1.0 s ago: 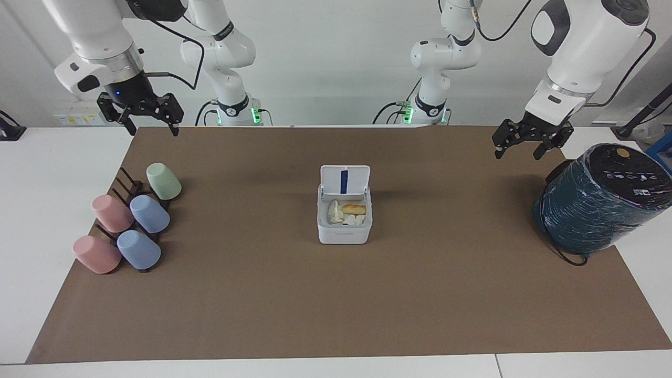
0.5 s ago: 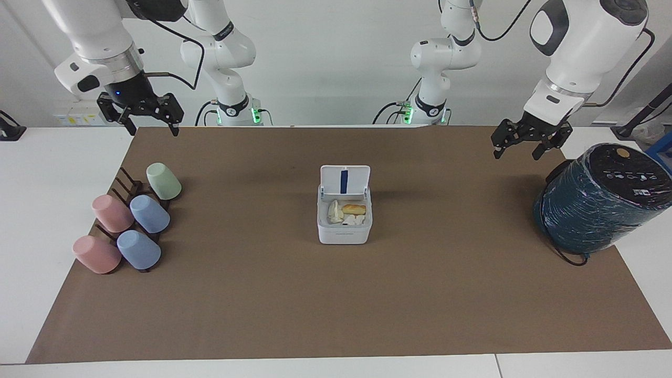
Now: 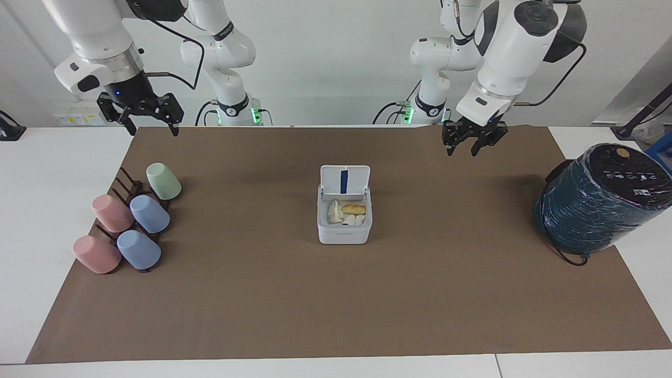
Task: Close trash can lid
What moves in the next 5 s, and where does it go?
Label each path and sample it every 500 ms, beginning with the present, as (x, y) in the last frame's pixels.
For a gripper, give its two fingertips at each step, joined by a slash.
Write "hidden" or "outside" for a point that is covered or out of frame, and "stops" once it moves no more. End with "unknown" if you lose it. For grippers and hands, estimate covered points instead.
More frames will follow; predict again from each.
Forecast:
white trash can lid: (344, 180) (344, 180) (344, 180) (344, 180) (344, 190) (344, 201) stops
robot's left gripper: (452, 153)/(476, 153) (394, 142)/(402, 142) (363, 149)/(371, 149) (348, 169)/(356, 170) (343, 185)/(351, 185) (341, 201)/(348, 201) (339, 207)/(346, 207) (338, 209)/(346, 209) (337, 211)/(344, 211) (341, 211)/(349, 211) (388, 200)/(400, 197)

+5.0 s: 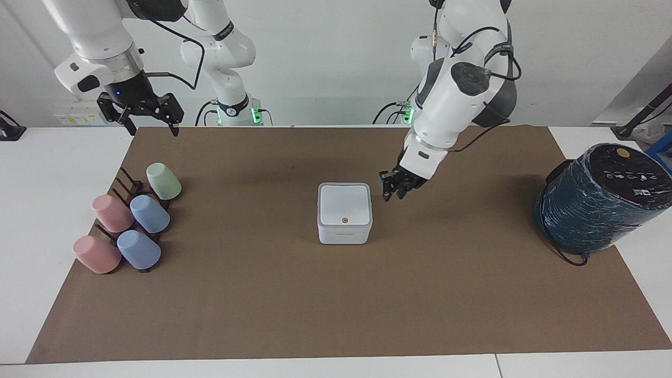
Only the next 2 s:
robot's left gripper: (388, 200)/(400, 197) (477, 177)/(497, 175) (492, 156)/(527, 155) (493, 157)/(529, 155) (484, 156)/(521, 155)

